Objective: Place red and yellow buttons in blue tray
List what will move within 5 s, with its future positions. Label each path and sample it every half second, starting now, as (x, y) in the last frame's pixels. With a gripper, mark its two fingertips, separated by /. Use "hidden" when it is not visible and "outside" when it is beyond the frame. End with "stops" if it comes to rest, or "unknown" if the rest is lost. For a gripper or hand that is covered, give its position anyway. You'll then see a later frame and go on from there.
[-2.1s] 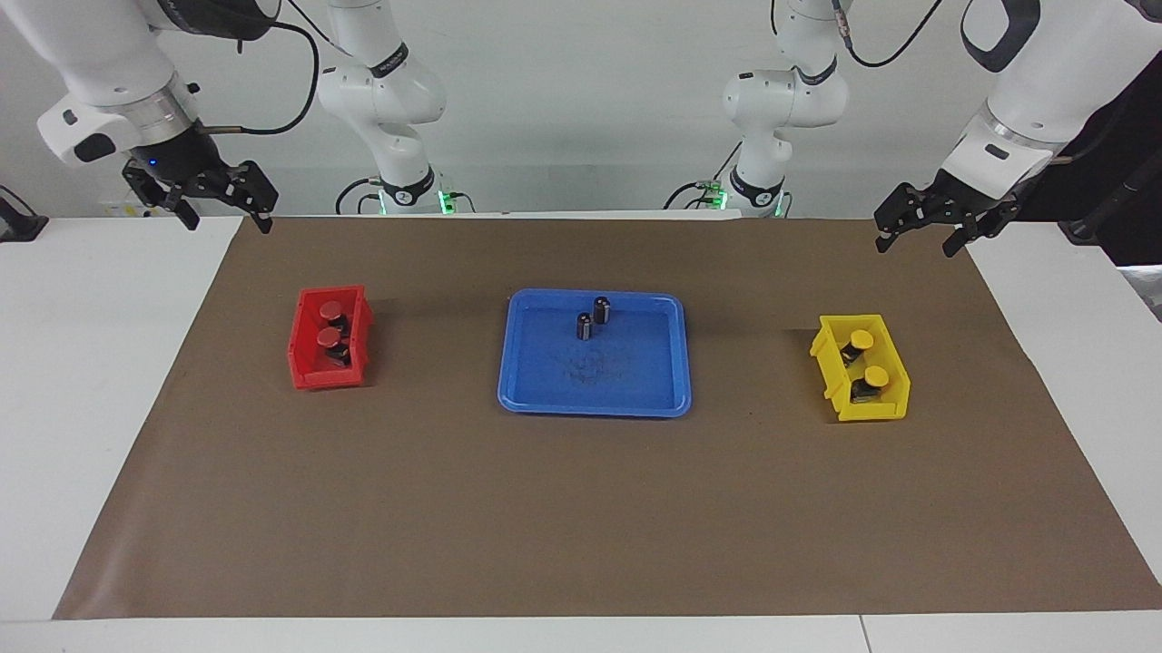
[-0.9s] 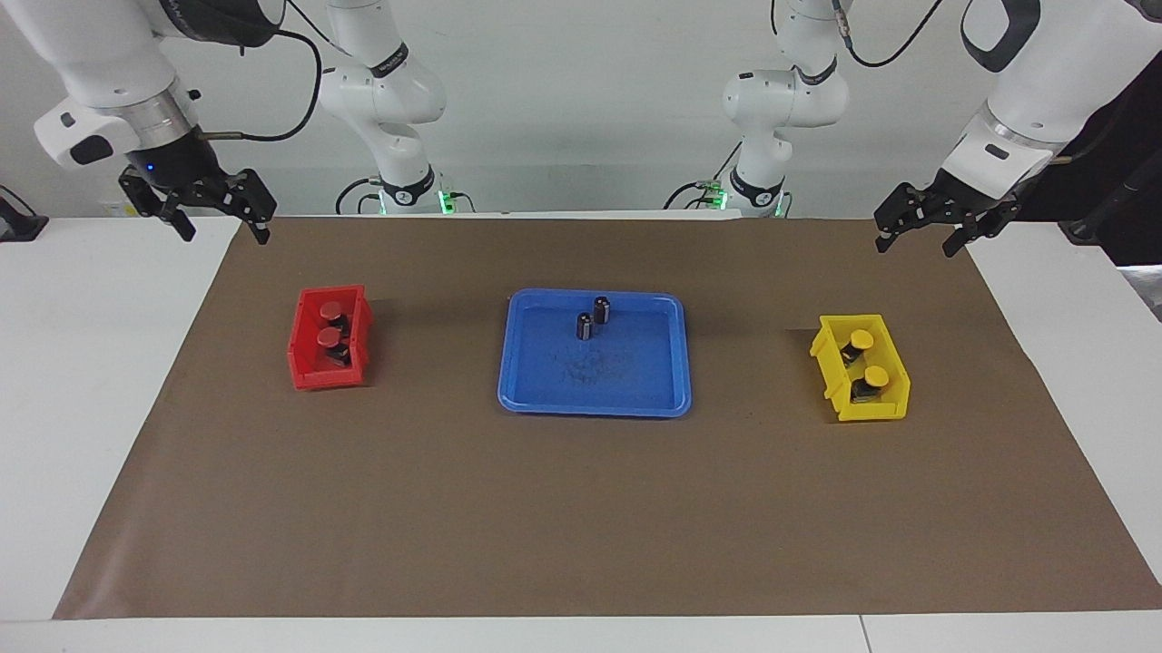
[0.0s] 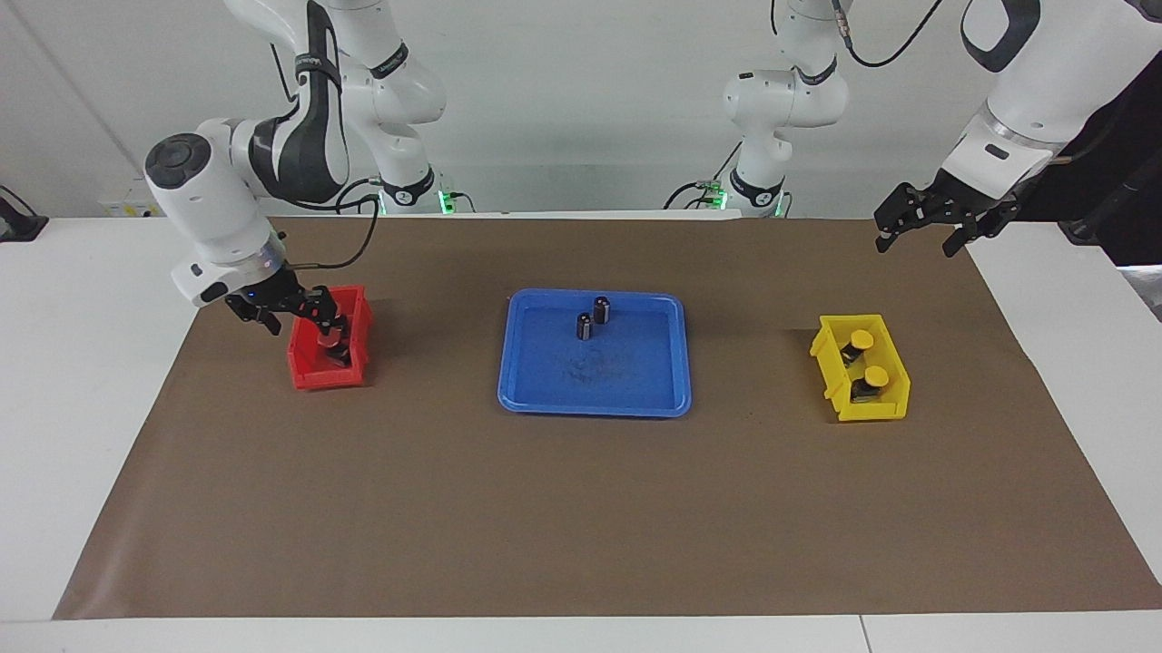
red push button: (334, 345) (334, 345) (334, 345) (334, 345) (351, 344) (483, 353) (583, 369) stops
robot's left gripper: (885, 247)/(947, 251) (885, 247)/(947, 251) (882, 246)/(944, 249) (880, 246)/(942, 249) (890, 249)/(951, 250) (873, 298)/(927, 299) (865, 341)/(903, 340) (861, 382)/(895, 380) (869, 383)/(902, 381) (862, 384)/(893, 382) (880, 371)/(904, 370)
robot's right gripper: (273, 329)/(323, 330) (300, 340)/(340, 340) (309, 342)/(343, 342) (316, 344)/(338, 343) (296, 336)/(322, 334) (475, 340)/(500, 343) (571, 365)/(593, 369) (579, 367)/(602, 370) (533, 367)/(586, 376) (334, 309)/(389, 310) (304, 297)/(345, 294)

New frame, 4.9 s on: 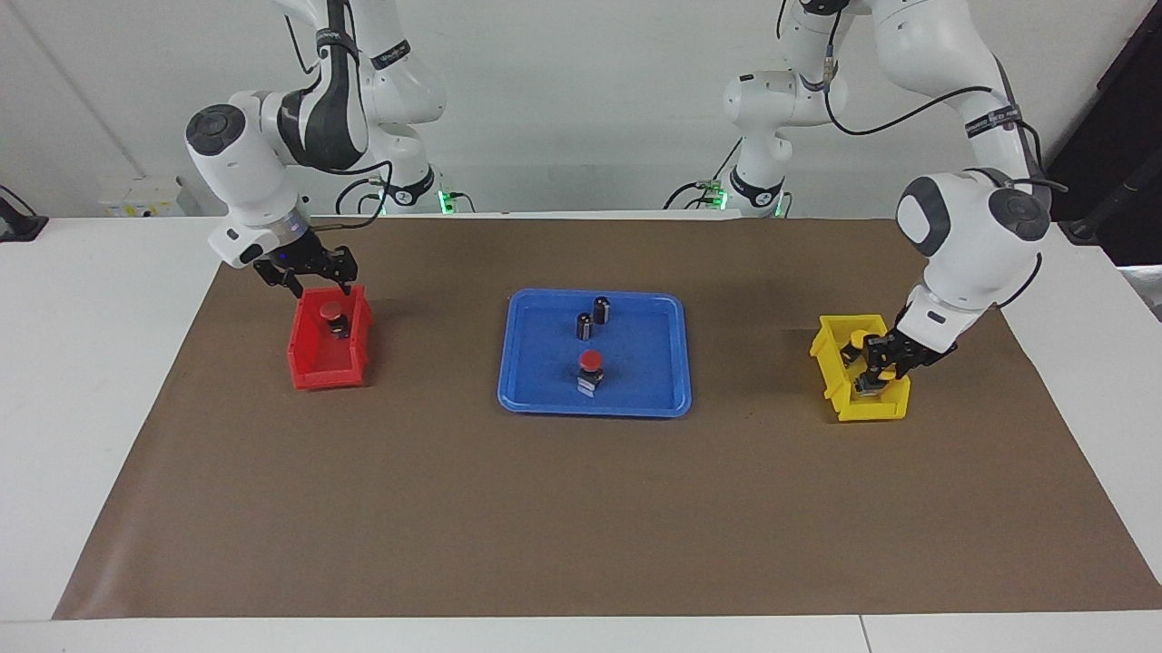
red push button: (336, 319) (336, 319) (336, 319) (336, 319) (333, 319) (356, 317) (489, 339) (529, 358) (533, 367) stops
yellow push button: (875, 377) (750, 352) (661, 357) (636, 365) stops
robot's left gripper: (875, 376)/(897, 375) (749, 350)/(774, 347) (650, 357)/(672, 355) (623, 364)/(644, 363) (626, 349)/(673, 345) (772, 322)/(828, 320) (856, 340)/(897, 337) (849, 339)/(881, 338) (851, 340)/(883, 340) (846, 345)/(875, 344) (864, 340)/(885, 339)
robot's right gripper: (301, 295)/(346, 292) (307, 312)/(345, 309) (313, 321)/(349, 317) (315, 320)/(349, 315) (317, 319)/(339, 316) (335, 313)/(360, 310) (478, 331)/(501, 333) (516, 352)/(538, 354) (521, 364)/(542, 366) (456, 363)/(509, 375) (266, 278)/(326, 292)

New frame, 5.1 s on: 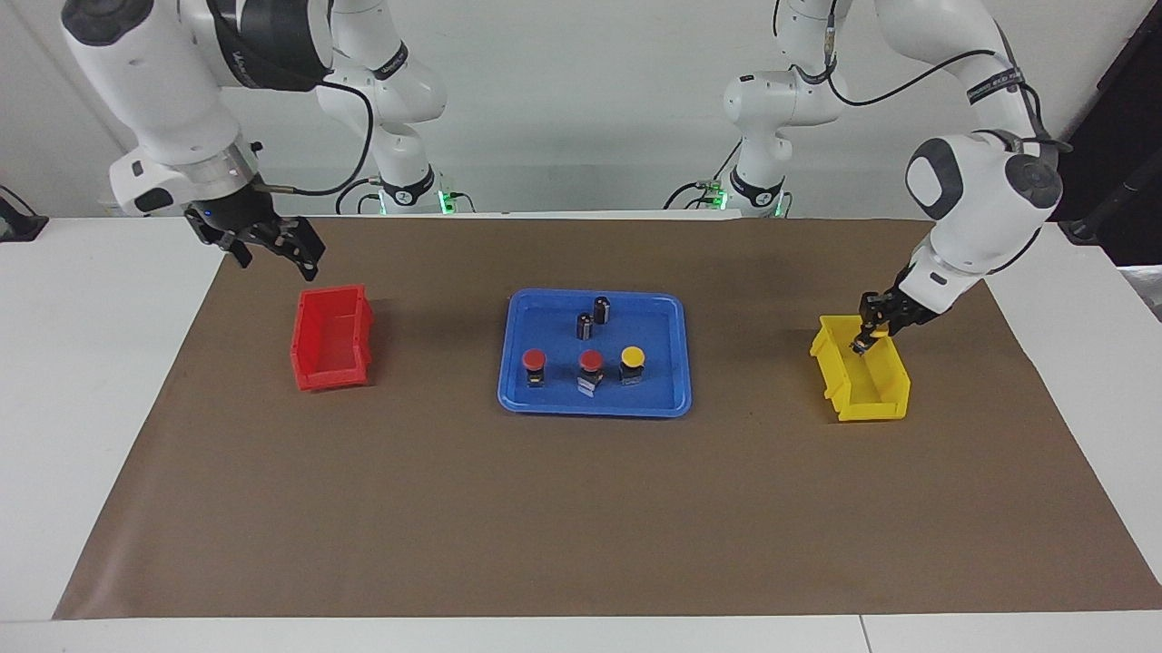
yellow push button: (868, 336) (762, 327) (664, 360) (661, 366) stops
robot's left gripper: (867, 333)/(889, 333) (760, 320)/(783, 319) (652, 358)/(673, 356) (650, 365)/(671, 363) (654, 365)/(674, 363) (659, 367)/(680, 364) (658, 368)/(690, 363) (697, 339)/(746, 331) (828, 275)/(885, 277) (891, 257)/(950, 264) (896, 252)/(957, 260)
robot's right gripper: (251, 266)/(312, 279) (200, 224)/(265, 235) (205, 224)/(269, 234) stops

